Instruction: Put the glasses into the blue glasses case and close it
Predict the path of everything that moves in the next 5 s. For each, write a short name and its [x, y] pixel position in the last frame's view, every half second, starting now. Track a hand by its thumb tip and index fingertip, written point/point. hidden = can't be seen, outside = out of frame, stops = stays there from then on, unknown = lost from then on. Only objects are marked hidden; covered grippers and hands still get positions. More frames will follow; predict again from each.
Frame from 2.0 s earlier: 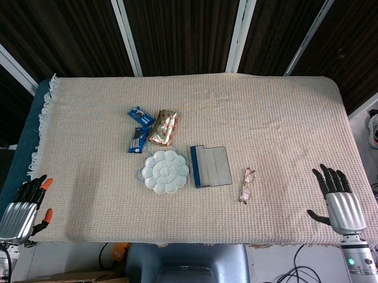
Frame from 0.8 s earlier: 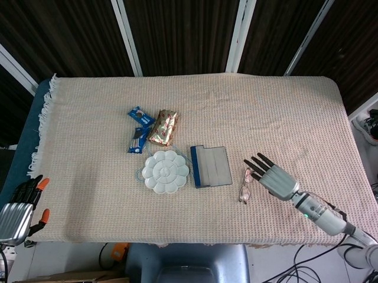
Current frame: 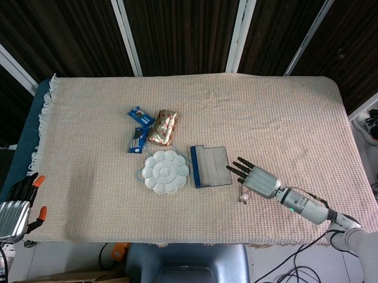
thin-framed glasses: [247, 186] [248, 187] [249, 187] [240, 171] [224, 162] [217, 164] [212, 169] [208, 175] [206, 174] [203, 173] [202, 173]
blue glasses case: [211, 167] [211, 167] [211, 167] [211, 167] [211, 167] [211, 167] [211, 167] [208, 173] stops
right robot hand: [249, 186]/[237, 180] [247, 186]/[239, 182] [247, 187]/[240, 183] [238, 171]/[232, 166] [222, 163]/[214, 159] [214, 165]/[206, 162] [209, 169]/[201, 166] [205, 174]/[196, 172] [204, 174]/[193, 170] [202, 173]/[189, 169] [201, 172]/[180, 161]

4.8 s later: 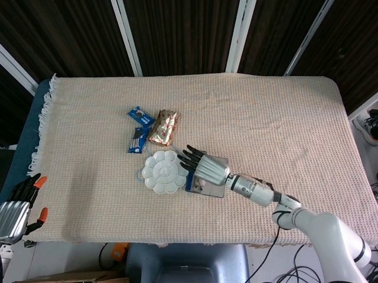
right robot hand: [202, 172]/[181, 163] [200, 172]/[178, 159] [197, 171]/[173, 157] [194, 170]/[169, 156] [192, 170]/[165, 156] [200, 174]/[171, 158] [217, 183]/[196, 169] [230, 185]/[217, 173] [228, 186]/[216, 175] [226, 185]/[214, 177] [223, 184]/[211, 177]

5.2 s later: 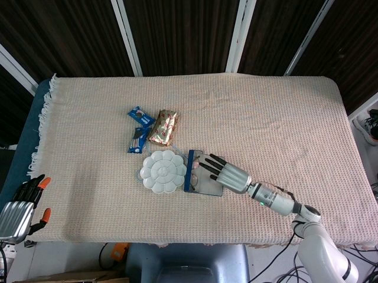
thin-framed glasses: [195, 173] [192, 172] [188, 170] [186, 169] [185, 169] [191, 170] [207, 180] [221, 192] [223, 195] [219, 191] [215, 187]
blue glasses case: [204, 173] [201, 172] [197, 170] [194, 169] [192, 169] [198, 171] [214, 182] [227, 194] [225, 195] [218, 189] [214, 185]
white flower-shaped paint palette: [164, 172] [160, 171] [156, 170] [154, 170] stops
left robot hand: [48, 209]/[50, 178] [47, 208]/[48, 177] [45, 207]/[45, 176] stops
right robot hand: [222, 184]/[210, 176] [219, 182]/[207, 175] [215, 180]/[204, 173] [210, 177]/[199, 169] [206, 175]/[195, 168] [212, 179]/[200, 173] [227, 192]/[216, 187] [238, 204]/[229, 200] [232, 203]/[224, 198] [223, 197]/[214, 189] [218, 192]/[207, 182]

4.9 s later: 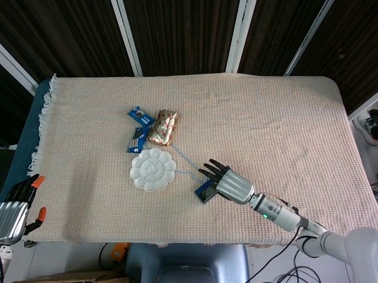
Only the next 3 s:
right robot hand: [219, 193]/[210, 185] [214, 187]/[197, 173] [215, 183]/[193, 166] [227, 196]/[202, 174] [225, 194]/[201, 174] [224, 191]/[205, 176] [223, 190]/[202, 174]

